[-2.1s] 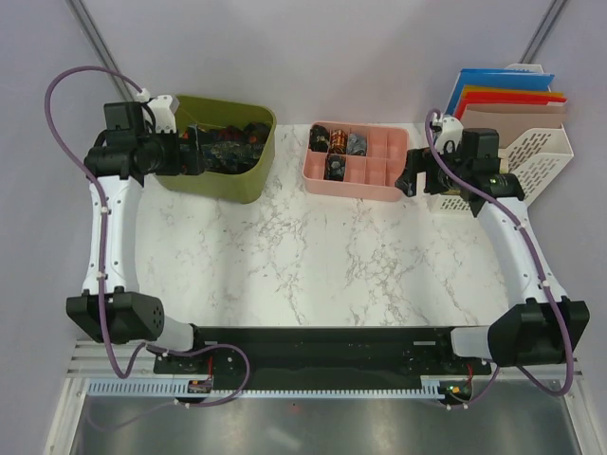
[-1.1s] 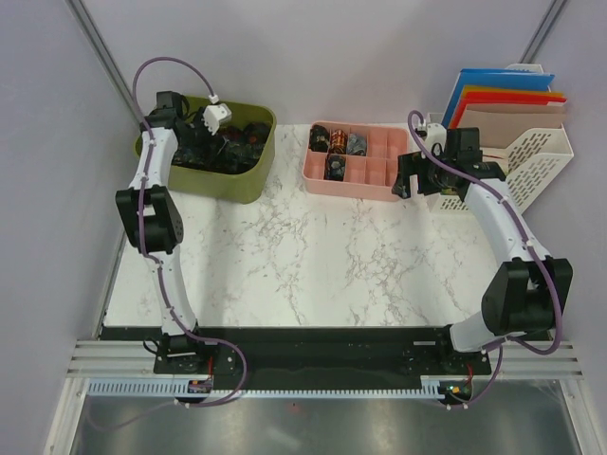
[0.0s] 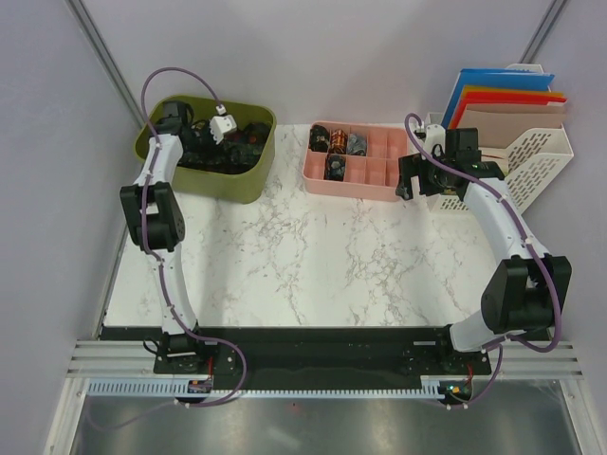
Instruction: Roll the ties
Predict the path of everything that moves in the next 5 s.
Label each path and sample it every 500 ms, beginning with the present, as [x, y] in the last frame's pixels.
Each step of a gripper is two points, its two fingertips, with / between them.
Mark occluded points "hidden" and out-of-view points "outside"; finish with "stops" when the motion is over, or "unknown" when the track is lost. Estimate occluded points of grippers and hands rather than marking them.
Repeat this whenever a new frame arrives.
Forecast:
dark patterned tie: [220, 154] [223, 140] [224, 120] [243, 120] [300, 242] [286, 265] [283, 270] stops
robot's left gripper: [225, 152]/[225, 152] [221, 132]/[221, 132] [211, 97]/[211, 97] [243, 90]/[243, 90] [306, 222]/[306, 222] [285, 252]/[285, 252] [255, 233]/[262, 246] [222, 222]/[234, 234] [224, 234]/[233, 247] [230, 242]/[235, 259] [213, 239]/[221, 256]
robot's right gripper: [397, 192]/[425, 184] [397, 192]/[425, 184] [398, 190]/[425, 184] [406, 180]/[436, 172] [414, 199]/[443, 190] [395, 228]/[419, 217] [338, 280]/[346, 251] [317, 299]/[318, 278] [354, 271]/[354, 271] [352, 284]/[357, 260] [309, 289]/[312, 268]

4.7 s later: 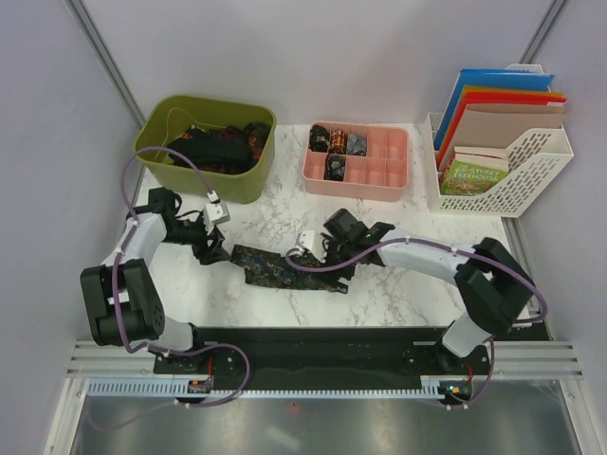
dark patterned tie: [286, 268] [275, 268] [291, 257] [305, 251] [315, 255] [326, 259] [330, 259] [334, 259] stops
robot's left gripper: [224, 239]/[230, 257] [213, 238]/[221, 256] [219, 239]/[224, 259] [254, 241]/[254, 260] [248, 255]/[249, 267] [242, 228]/[246, 239] [222, 259]/[224, 278] [207, 284]/[208, 305] [210, 275]/[212, 283] [208, 260]/[208, 260] [195, 230]/[205, 250]
robot's right gripper: [329, 290]/[333, 264] [309, 277]/[309, 277] [337, 227]/[337, 227] [391, 245]/[391, 245] [415, 264]/[415, 264] [424, 276]/[424, 276] [414, 261]/[431, 237] [393, 267]/[405, 242] [394, 267]/[400, 251] [401, 268]/[401, 263] [397, 268]/[397, 268]

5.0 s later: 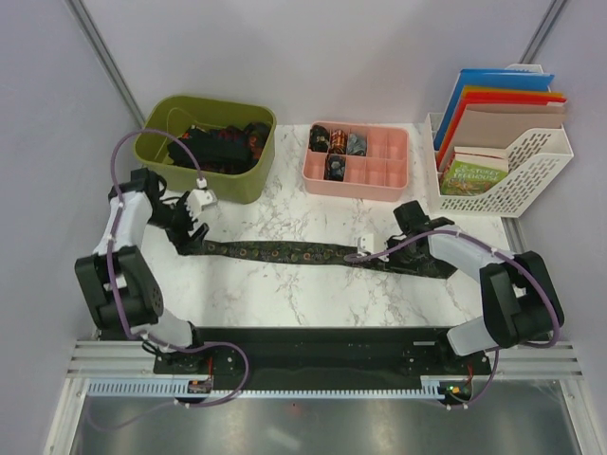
robot's left gripper: [195, 230]/[204, 251] [204, 233]/[207, 260] [205, 239]/[206, 255] [205, 242]/[206, 257] [205, 242]/[206, 257] [205, 244]/[205, 257] [205, 244]/[206, 257] [205, 244]/[206, 257] [205, 244]/[206, 257] [205, 246]/[206, 256] [205, 246]/[206, 266]
robot's right gripper: [396, 268]/[396, 268] [394, 266]/[394, 266] [393, 269]/[393, 257] [410, 251]/[413, 238] [408, 246]/[409, 242] [410, 246]/[410, 246] [413, 248]/[415, 238] [413, 246]/[416, 238] [417, 244]/[417, 244] [422, 261]/[422, 260] [419, 269]/[426, 249]

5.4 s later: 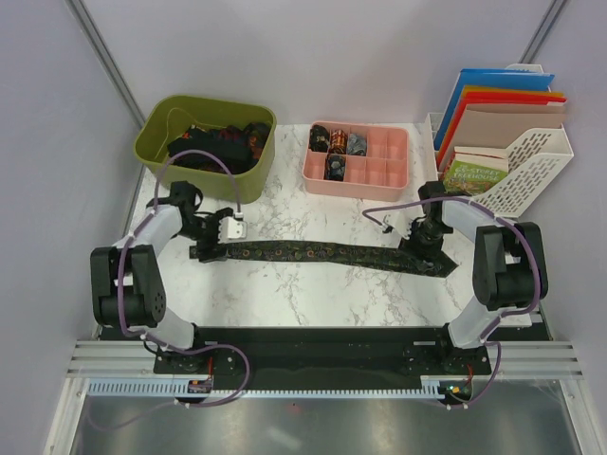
dark patterned tie: [339, 255] [339, 255] [342, 256] [347, 257] [352, 258] stops
robot's left gripper: [228, 233]/[227, 259] [279, 243]/[274, 271] [287, 241]/[285, 256] [285, 249]/[283, 258] [295, 251]/[293, 263] [230, 209]/[239, 237] [197, 235]/[202, 259] [206, 240]/[208, 262] [208, 245]/[209, 262] stops
robot's right gripper: [420, 270]/[425, 253] [423, 266]/[425, 253] [424, 265]/[425, 253] [426, 265]/[426, 252] [440, 264]/[441, 253] [439, 257]/[443, 235] [363, 258]/[364, 238] [291, 246]/[294, 240] [256, 248]/[257, 247] [250, 261]/[251, 261] [243, 255]/[244, 255]

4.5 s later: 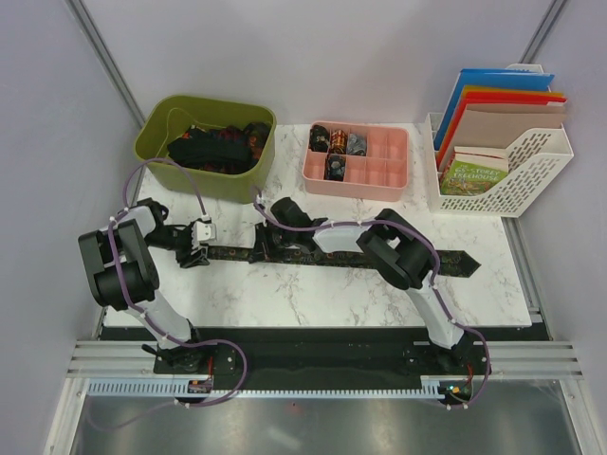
dark patterned tie: [355, 258] [355, 258] [355, 258] [355, 258] [355, 258] [355, 258] [355, 258] [355, 258] [355, 258] [363, 259] [371, 260]
robot's left gripper: [208, 245]/[209, 263] [210, 244]/[211, 262] [212, 246]/[212, 259] [217, 243]/[217, 256] [204, 232]/[210, 246] [203, 252]/[213, 251] [205, 251]/[212, 248] [208, 249]/[211, 247] [211, 247]/[211, 247] [218, 241]/[218, 241] [235, 242]/[235, 242]
robot's right gripper: [250, 261]/[251, 261] [243, 256]/[245, 255] [243, 255]/[244, 255] [244, 256]/[245, 256] [243, 256]/[245, 256] [244, 256]/[246, 256] [244, 256]/[246, 256] [244, 256]/[246, 256] [244, 256]/[246, 256] [243, 255]/[248, 254] [264, 240]/[273, 241]

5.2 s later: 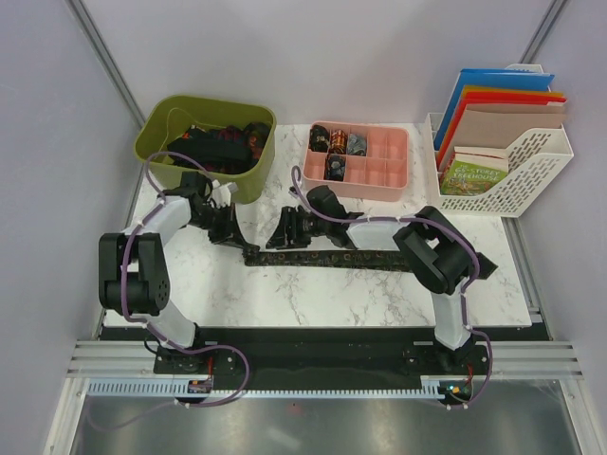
robot's left gripper: [246, 245]/[246, 245] [261, 248]/[261, 248] [275, 253]/[275, 253] [278, 251]/[278, 251] [279, 249]/[279, 249] [271, 240]/[286, 234] [237, 206]/[260, 223] [256, 238]/[260, 264] [269, 242]/[268, 264] [274, 252]/[272, 265] [273, 253]/[271, 262]
robot's right gripper: [267, 246]/[276, 247] [279, 247]/[288, 248] [276, 247]/[283, 249] [275, 254]/[282, 256] [278, 256]/[280, 256] [282, 255]/[282, 255] [285, 256]/[285, 256] stops

